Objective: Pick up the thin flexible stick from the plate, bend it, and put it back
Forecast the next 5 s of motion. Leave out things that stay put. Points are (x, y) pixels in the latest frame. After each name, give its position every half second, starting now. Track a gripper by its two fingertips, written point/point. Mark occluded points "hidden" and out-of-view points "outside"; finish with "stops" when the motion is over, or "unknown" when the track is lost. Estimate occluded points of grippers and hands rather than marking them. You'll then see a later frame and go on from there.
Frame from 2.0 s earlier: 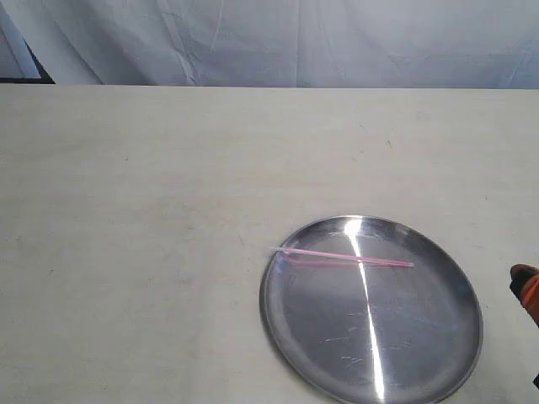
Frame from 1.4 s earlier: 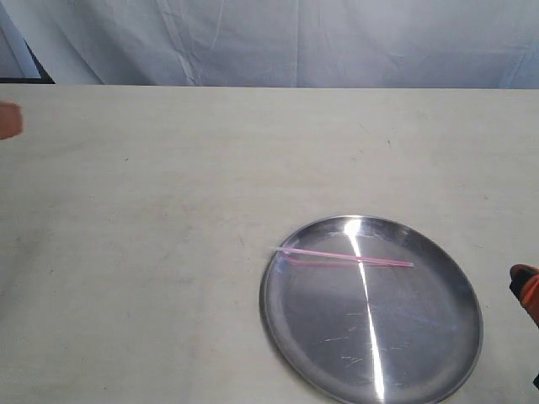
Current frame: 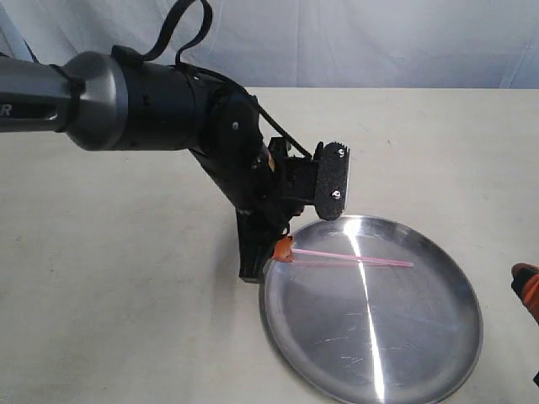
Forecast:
thin pink flexible stick: (343, 257) (343, 257) (343, 257) (342, 259) (341, 260) (342, 213) (344, 167) (360, 156) (373, 116) (377, 98) (365, 82)
robot's left gripper: (299, 218)/(291, 263) (314, 243)/(304, 287) (322, 242)/(317, 284) (315, 260)/(312, 288) (313, 269)/(313, 273) (307, 186)/(308, 190) (293, 194)/(295, 198) (305, 190)/(307, 195) (321, 161)/(323, 165) (323, 146)/(325, 151) (316, 141)/(319, 145)
robot's right gripper: (514, 272)/(515, 272) (514, 273)/(514, 273) (513, 273)/(514, 273) (513, 273)/(514, 273) (513, 273)/(514, 273) (514, 272)/(514, 272) (536, 230)/(536, 230) outside (436, 66)/(445, 100) (410, 71)/(423, 107) (400, 25)/(413, 65)

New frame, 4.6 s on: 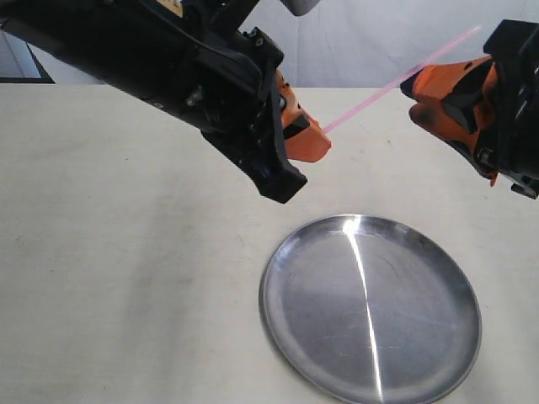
thin pink flexible stick: (377, 96) (362, 78) (352, 70) (355, 77) (353, 88) (329, 115) (322, 137) (318, 155) (316, 169) (314, 175) (311, 176)
robot's left gripper: (322, 147)/(325, 152) (310, 136)/(313, 140) (302, 131)/(305, 136) (301, 138)/(303, 142) (310, 145)/(313, 149) (292, 168)/(294, 173) (288, 187)/(290, 192) (279, 193)/(281, 198) (283, 178)/(285, 183) (277, 163)/(280, 167) (272, 172)/(275, 175)
robot's right gripper: (404, 72)/(418, 107) (396, 26)/(409, 65) (397, 29)/(410, 68) (391, 28)/(404, 67) (373, 29)/(386, 58) (332, 58)/(334, 60) (324, 85)/(326, 85) (319, 110)/(321, 110) (315, 130)/(317, 130) (311, 137)/(313, 138) (313, 141)/(314, 141)

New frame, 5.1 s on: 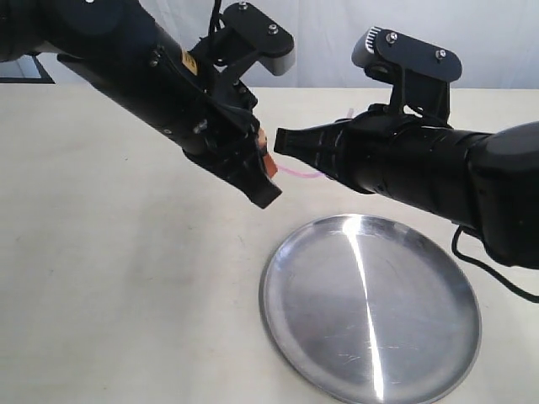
thin pink flexible stick: (310, 176) (307, 175) (303, 177) (301, 176) (300, 177) (300, 180) (299, 184) (297, 189) (295, 194) stops
robot's left gripper: (272, 173)/(274, 176) (268, 173)/(271, 176) (269, 172)/(272, 175) (268, 180)/(271, 183) (267, 177)/(270, 179) (263, 185)/(266, 187) (264, 189)/(268, 191) (261, 189)/(264, 191) (259, 196)/(262, 198) (261, 202)/(264, 204) (260, 203)/(264, 204)
robot's right gripper: (313, 141)/(314, 141) (309, 144)/(310, 145) (307, 146)/(309, 146) (301, 150)/(303, 150) (301, 150)/(302, 150) (299, 152)/(300, 152) (305, 155)/(306, 156) (302, 167)/(303, 167) (300, 170)/(301, 171) (299, 172)/(301, 172) (296, 174)/(297, 174)

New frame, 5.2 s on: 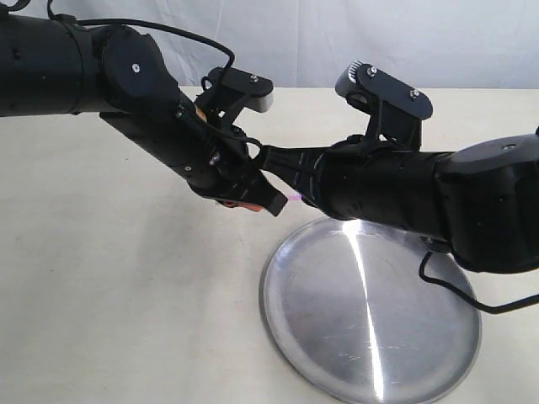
thin pink flexible stick: (293, 198) (293, 195) (294, 192) (293, 197) (291, 203) (291, 206) (291, 208) (291, 209) (291, 208) (290, 208) (286, 207)
robot's right gripper: (294, 175)/(296, 175) (297, 174)/(298, 175) (302, 172)/(303, 173) (298, 186)/(299, 187) (296, 189)/(297, 190) (292, 192)/(293, 193) (290, 194)/(292, 196) (290, 194)/(292, 196) (291, 193)/(292, 194) (290, 195)/(291, 196) (286, 198)/(287, 200)

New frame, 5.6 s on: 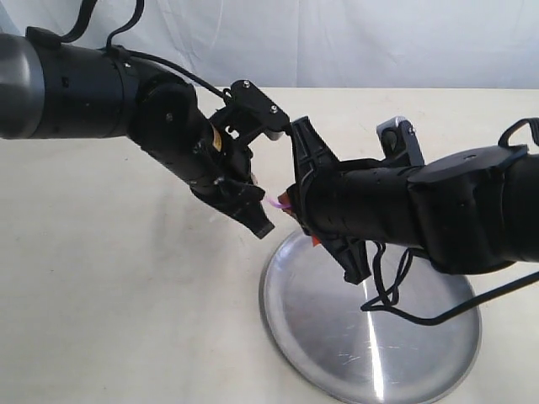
thin pink flexible stick: (281, 205) (280, 201) (282, 204) (291, 198) (347, 179) hidden hidden hidden hidden hidden hidden
robot's left gripper: (245, 201)/(247, 203) (241, 191)/(243, 194) (234, 206)/(243, 215) (197, 204)/(225, 237) (155, 190)/(184, 225) (154, 189)/(183, 224) (158, 186)/(187, 221) (160, 184)/(189, 220) (149, 175)/(177, 212) stops
robot's right gripper: (281, 199)/(282, 201) (279, 195)/(280, 197) (277, 197)/(278, 199) (292, 183)/(293, 185) (361, 147)/(363, 147) (388, 155)/(390, 155) (372, 199)/(374, 198) (369, 198)/(370, 197) (398, 167)/(400, 166) (394, 158)/(395, 157) (362, 226)/(363, 224)

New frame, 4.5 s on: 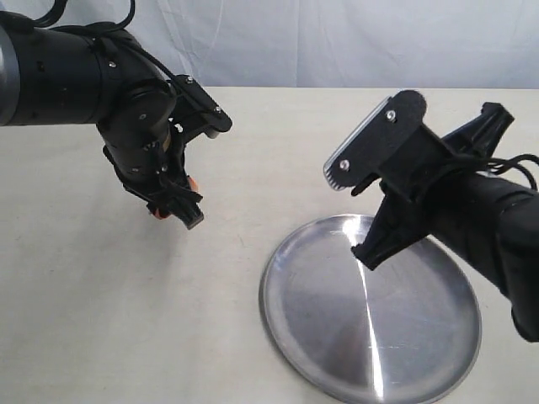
thin pink flexible stick: hidden hidden hidden (387, 335) (381, 316) (379, 311) stops
robot's left gripper: (148, 175)/(177, 211) (149, 175)/(176, 210) (149, 175)/(176, 210) (149, 175)/(176, 210) (165, 177)/(167, 179) (116, 138)/(116, 138) (121, 149)/(122, 150) stops
robot's right gripper: (391, 162)/(393, 160) (360, 229)/(361, 228) (346, 263)/(346, 261) (341, 272)/(350, 255) (374, 183)/(374, 183) (389, 230)/(389, 230) (408, 226)/(408, 226) (526, 142)/(526, 142) outside outside outside

